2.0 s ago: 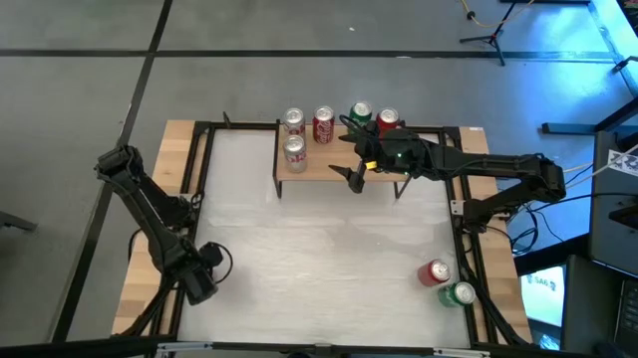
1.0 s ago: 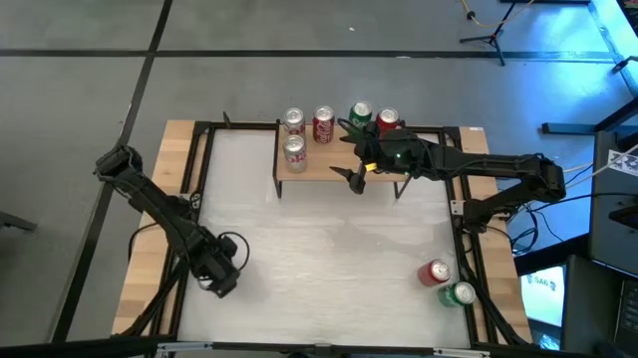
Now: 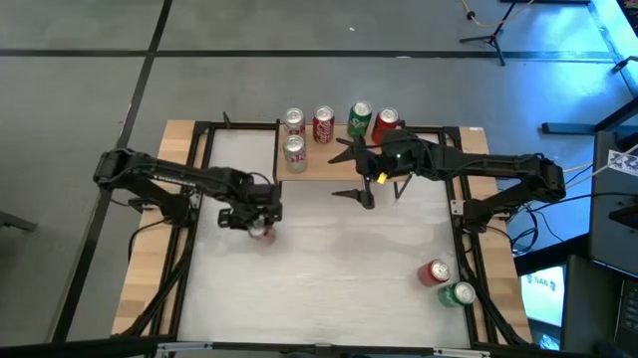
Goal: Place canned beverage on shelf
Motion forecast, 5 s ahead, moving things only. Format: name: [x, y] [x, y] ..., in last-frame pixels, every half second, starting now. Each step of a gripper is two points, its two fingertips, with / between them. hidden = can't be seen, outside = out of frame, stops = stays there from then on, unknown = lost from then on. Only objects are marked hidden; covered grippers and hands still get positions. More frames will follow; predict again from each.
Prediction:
robot's left gripper: [251, 230]/[269, 228] [251, 227]/[271, 225] [252, 226]/[273, 225] [257, 224]/[277, 224] [257, 222]/[277, 223] [256, 222]/[280, 224] [259, 215]/[278, 224] [260, 211]/[274, 226] [263, 210]/[270, 232] [264, 213]/[269, 237] [265, 215]/[269, 240]

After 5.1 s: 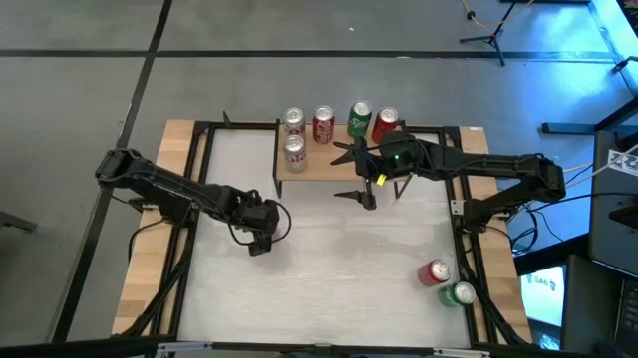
dark red Dr Pepper can: [268, 230] [268, 230] [270, 231] [287, 220] [304, 210] [308, 208] [312, 207] [314, 207] [315, 208] [323, 205] [342, 190]
robot's left gripper: [265, 215]/[270, 240] [265, 217]/[270, 238] [268, 221]/[272, 239] [286, 209]/[291, 227] [296, 198]/[302, 217] [300, 195]/[306, 214] [305, 194]/[311, 214] [305, 195]/[311, 215] [304, 194]/[308, 217] [292, 184]/[296, 208] [272, 182]/[279, 205]
robot's right gripper: [334, 194]/[331, 165] [334, 195]/[331, 166] [340, 205]/[336, 177] [338, 217]/[334, 188] [319, 225]/[313, 197] [309, 223]/[306, 195] [308, 223]/[306, 196] [308, 220]/[306, 200] [310, 223]/[307, 202] [318, 219]/[314, 198] [339, 203]/[334, 179]

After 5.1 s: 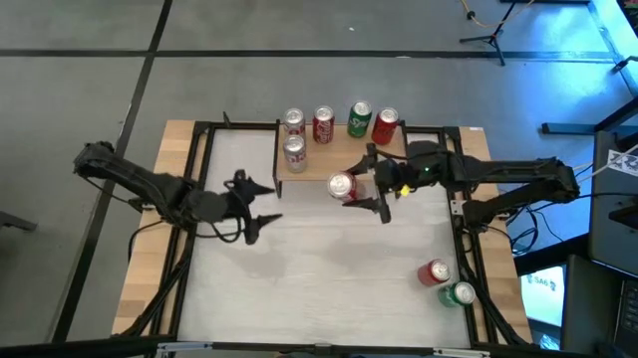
dark red Dr Pepper can: [346, 187] [343, 169] [336, 156] [332, 154] [332, 155] [329, 156] [325, 156] stops
robot's left gripper: [276, 190]/[282, 212] [289, 198]/[293, 218] [291, 193]/[296, 213] stops
robot's right gripper: [342, 203]/[338, 178] [341, 174]/[343, 153] [327, 166]/[331, 147] [325, 163]/[330, 144] [325, 160]/[331, 142] [324, 162]/[331, 145] [315, 160]/[323, 144] stops

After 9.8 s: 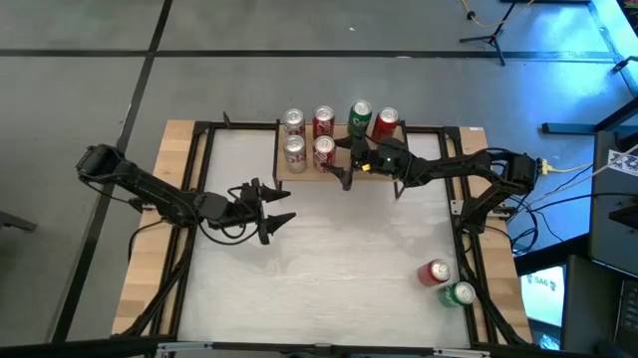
robot's left gripper: [292, 194]/[296, 214] [292, 194]/[296, 214] [292, 194]/[296, 214] [292, 194]/[296, 213] [292, 194]/[296, 214] [299, 196]/[303, 216] [322, 205]/[327, 227] [328, 210]/[332, 232] stops
robot's right gripper: [321, 163]/[328, 142] [321, 163]/[328, 142] [321, 164]/[327, 141] [322, 165]/[328, 141] [336, 165]/[343, 139] [365, 174]/[363, 149] [395, 216]/[376, 201] [409, 258]/[386, 245] [410, 275]/[397, 264] [423, 259]/[424, 237] [436, 272]/[439, 245]

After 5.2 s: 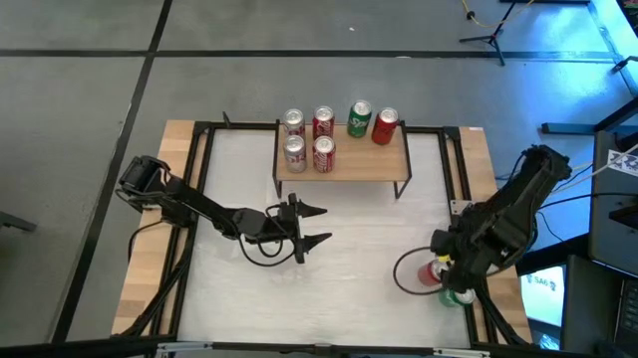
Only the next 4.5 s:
red cola can: [434, 272] [434, 272] [434, 272] [434, 272] [434, 272] [434, 272] [433, 274] [431, 275] [420, 269] [399, 248]
robot's right gripper: [437, 276]/[443, 248] [440, 283]/[449, 257] [435, 283]/[446, 257] [432, 284]/[443, 258] [428, 289]/[439, 263] [426, 287]/[441, 264] [425, 286]/[444, 266] [425, 283]/[441, 268] [416, 276]/[428, 260] [399, 255]/[406, 236]

